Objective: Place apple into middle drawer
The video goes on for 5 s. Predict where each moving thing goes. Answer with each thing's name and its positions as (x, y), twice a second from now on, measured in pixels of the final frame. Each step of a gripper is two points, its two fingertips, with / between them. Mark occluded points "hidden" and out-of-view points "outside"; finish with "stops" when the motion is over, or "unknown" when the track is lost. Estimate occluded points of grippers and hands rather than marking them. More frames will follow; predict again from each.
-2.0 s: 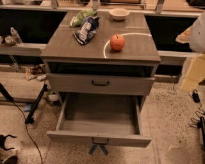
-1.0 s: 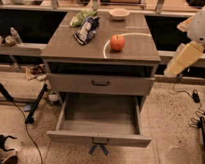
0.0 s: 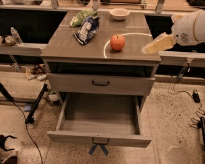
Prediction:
red apple: (117, 43) (117, 43) (117, 43) (117, 43) (117, 43) (117, 43) (117, 43) (118, 42) (122, 42) (130, 45) (131, 57)
robot gripper with yellow fingers: (143, 51)/(172, 18) (142, 51)/(170, 19) (134, 52)/(161, 23) (123, 52)/(148, 27) (115, 53)/(139, 32) (109, 52)/(129, 35) (106, 48)/(119, 36) (109, 45)/(116, 37) (113, 46)/(121, 36) (121, 51)/(130, 38) (122, 64)/(131, 49)

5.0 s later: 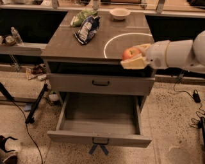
red apple: (131, 57) (129, 62) (123, 74) (118, 85) (112, 96) (112, 100) (112, 107) (110, 109) (107, 111) (104, 113) (101, 115)
robot gripper with yellow fingers: (122, 64)/(131, 49) (120, 69)/(129, 54) (114, 80)/(123, 66) (109, 91)/(118, 77) (104, 102)/(113, 88) (104, 106)/(112, 92) (104, 111)/(112, 99) (102, 115)/(110, 102) (100, 117)/(108, 104) (98, 119)/(105, 106) (96, 121)/(102, 108)

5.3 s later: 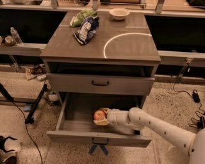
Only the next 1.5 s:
red apple: (100, 116) (99, 118) (92, 120) (86, 121)

